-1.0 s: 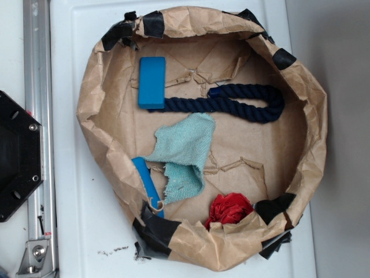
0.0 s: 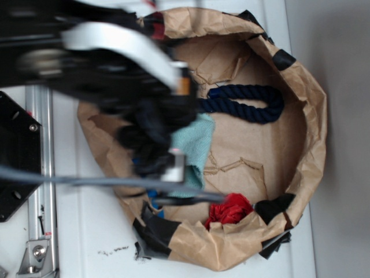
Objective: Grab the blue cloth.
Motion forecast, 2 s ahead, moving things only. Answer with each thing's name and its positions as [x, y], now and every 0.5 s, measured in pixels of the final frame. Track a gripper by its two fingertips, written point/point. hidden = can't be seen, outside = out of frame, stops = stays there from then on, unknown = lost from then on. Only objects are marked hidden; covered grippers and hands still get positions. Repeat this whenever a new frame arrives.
light blue cloth: [182, 155] [169, 157] [159, 165] [159, 152] [158, 145]
black robot gripper: [153, 136]/[173, 122] [172, 143]/[198, 153] [162, 148]/[188, 162] [162, 137]/[181, 146] [162, 130]/[176, 136]

